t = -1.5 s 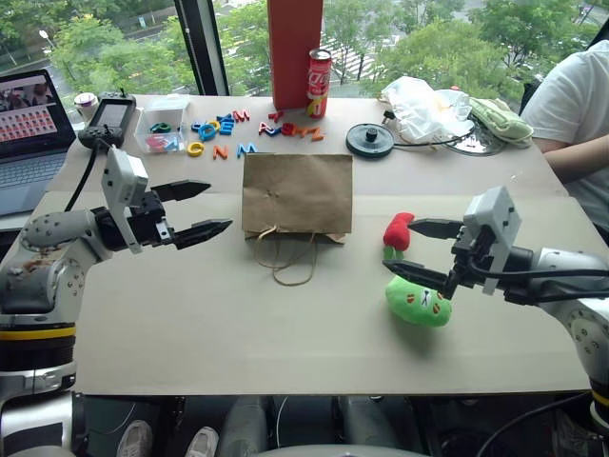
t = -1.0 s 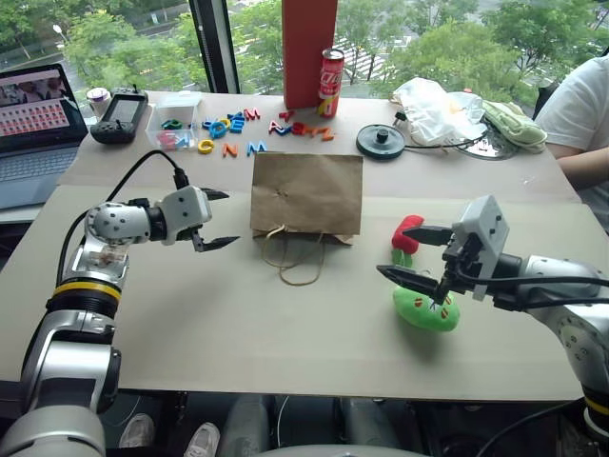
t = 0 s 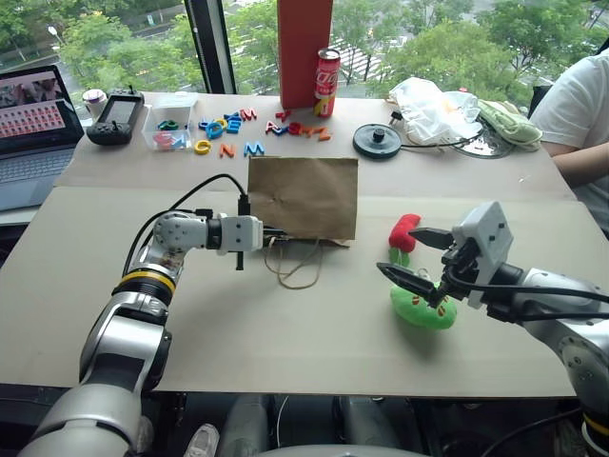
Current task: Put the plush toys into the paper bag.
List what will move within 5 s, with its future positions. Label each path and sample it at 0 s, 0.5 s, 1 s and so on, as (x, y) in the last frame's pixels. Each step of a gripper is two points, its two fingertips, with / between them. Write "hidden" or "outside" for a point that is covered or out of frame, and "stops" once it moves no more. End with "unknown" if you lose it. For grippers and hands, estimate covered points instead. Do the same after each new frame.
brown paper bag: (303, 201) (305, 200) (308, 199) (307, 199) (304, 200) (301, 201) (302, 201) (306, 196) (310, 190) stops
left gripper: (292, 237)/(287, 232) (298, 210)/(295, 204) (304, 183)/(302, 176) (304, 166)/(302, 160) (298, 151)/(297, 145) (291, 136)/(293, 130) (291, 133)/(293, 127) (293, 133)/(295, 127) (296, 133)/(298, 127) stops
right gripper: (376, 264)/(407, 232) (354, 254)/(373, 235) (333, 245)/(339, 238) (324, 239)/(328, 235) (321, 240)/(325, 235) (318, 241)/(321, 235) (318, 243)/(322, 237) (344, 233)/(349, 228) (391, 223)/(405, 216) (422, 246)/(455, 228) (416, 318)/(436, 288)

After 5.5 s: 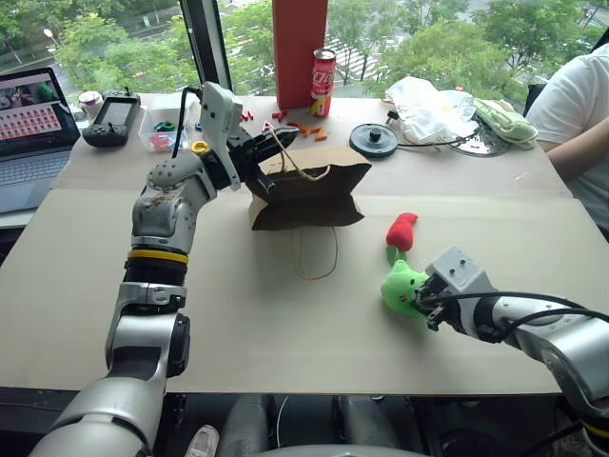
green plush cat: (412, 290) (398, 259) (338, 219) (322, 190) (338, 177) (333, 179) stops
red plush chili pepper: (400, 238) (400, 238) hidden (401, 239) (399, 239) (403, 240) (400, 238) (401, 236) (393, 234) (357, 230) (316, 207)
left gripper: (297, 134)/(299, 129) (297, 132)/(299, 127) (304, 130)/(304, 125) (312, 131)/(313, 126) (313, 131)/(314, 126) (311, 131)/(312, 126) (313, 134)/(314, 129) stops
right gripper: (411, 303)/(420, 288) (393, 275)/(404, 263) (334, 232)/(347, 217) (320, 199)/(331, 186) (328, 188)/(344, 175) (339, 190)/(366, 162) (376, 238)/(409, 217) (382, 248)/(410, 236) (381, 245)/(395, 239) (346, 245)/(358, 238) (308, 223)/(320, 215)

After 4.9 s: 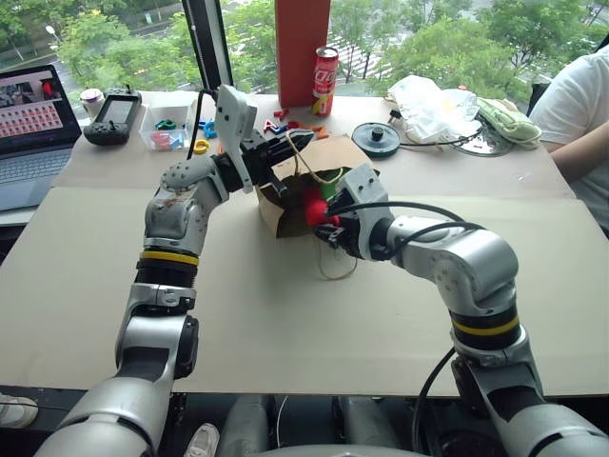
brown paper bag: (317, 186) (306, 179) (306, 183) (305, 185) (304, 185) (309, 192) (315, 200) (321, 208) (323, 208) stops
green plush cat: (331, 179) hidden (318, 178) (316, 177) (316, 178) hidden hidden hidden hidden hidden (329, 208)
red plush chili pepper: (321, 212) (296, 186) (298, 203) (296, 207) (296, 207) hidden hidden hidden hidden hidden hidden
left gripper: (313, 136)/(314, 131) (308, 139)/(309, 133) (310, 141)/(310, 136) (310, 142)/(310, 137) (312, 142)/(311, 137) (311, 133)/(310, 128) (310, 122)/(309, 116) (308, 110)/(307, 105) (302, 136)/(294, 129) (296, 158)/(279, 150) (285, 198)/(265, 187)
right gripper: (313, 230)/(324, 223) (289, 192)/(301, 186) (288, 206)/(320, 190) (297, 244)/(324, 216) (309, 258)/(320, 238) (327, 231)/(333, 217) (346, 197)/(351, 187) (365, 162)/(369, 156) (349, 175)/(365, 159) (341, 182)/(372, 154) (344, 205)/(375, 169)

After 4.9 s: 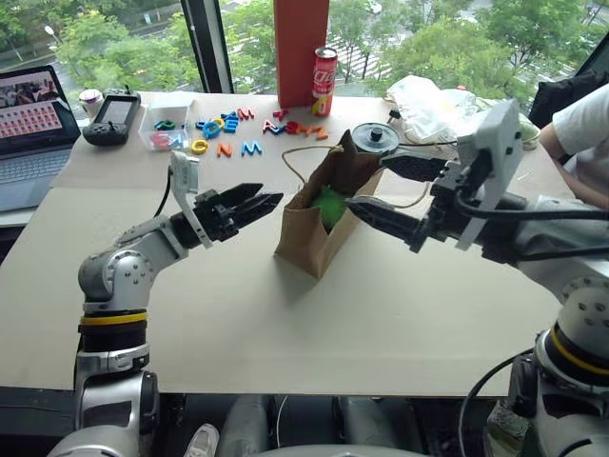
brown paper bag: (326, 208) (327, 208) (328, 209) (330, 209) (332, 207) (333, 207) (334, 206) (327, 203) (311, 210) (320, 293) (327, 282)
green plush cat: (329, 208) (330, 208) (331, 208) hidden hidden hidden hidden hidden hidden hidden (336, 274)
left gripper: (284, 193)/(264, 184) (291, 215)/(273, 201) (304, 236)/(285, 215) (319, 245)/(296, 217) (322, 236)/(302, 215) (314, 226)/(306, 218) (312, 223)/(308, 218) (303, 219)/(300, 215) (275, 219)/(271, 215) (279, 284)/(274, 275) (284, 275)/(271, 252)
right gripper: (344, 201)/(379, 161) (343, 222)/(358, 204) (334, 227)/(339, 223) (323, 217)/(327, 212) (321, 218)/(326, 213) (320, 220)/(324, 215) (320, 222)/(325, 216) (360, 216)/(365, 211) (402, 206)/(407, 200) (412, 243)/(416, 236) (412, 248)/(415, 241)

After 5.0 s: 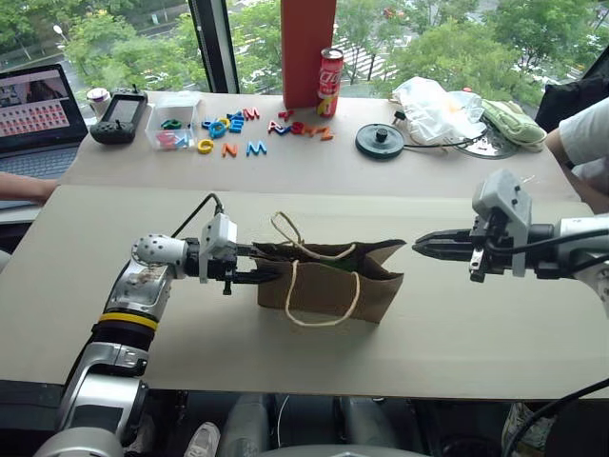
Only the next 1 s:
left gripper: (284, 275)/(271, 252) (255, 253)/(249, 230) (226, 230)/(227, 207)

